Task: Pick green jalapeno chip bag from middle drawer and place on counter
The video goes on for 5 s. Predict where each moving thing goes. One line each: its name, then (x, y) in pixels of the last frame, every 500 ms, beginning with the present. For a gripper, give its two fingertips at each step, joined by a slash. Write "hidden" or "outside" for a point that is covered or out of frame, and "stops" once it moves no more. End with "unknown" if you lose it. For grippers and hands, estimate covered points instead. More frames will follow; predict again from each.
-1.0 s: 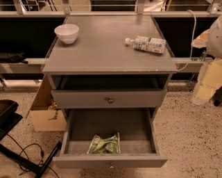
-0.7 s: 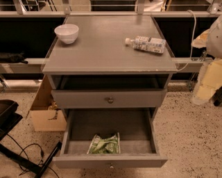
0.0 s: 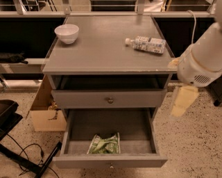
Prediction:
robot gripper: (174, 118)/(169, 65) (158, 125)/(155, 79) (144, 132)/(146, 93) (140, 135)/(141, 97) (128, 139)/(129, 105) (117, 143)/(118, 111) (109, 149)/(111, 118) (108, 150)/(110, 123) (105, 151)/(108, 129) (106, 147)/(106, 136) (105, 144)/(105, 139)

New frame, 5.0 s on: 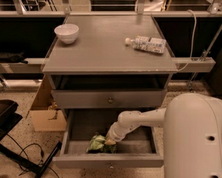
green jalapeno chip bag: (102, 145) (106, 131) (114, 107) (121, 82) (122, 57) (108, 36) (100, 28) (95, 27) (90, 26) (92, 43) (94, 56)
robot gripper: (105, 144)/(105, 139) (110, 131)/(111, 128) (119, 107)/(119, 102) (125, 81)/(125, 74) (127, 54)/(126, 44) (112, 33)/(112, 22) (104, 25)/(104, 15) (99, 24)/(99, 15) (94, 24)/(93, 15) (95, 30)/(91, 12) (100, 37)/(92, 5)

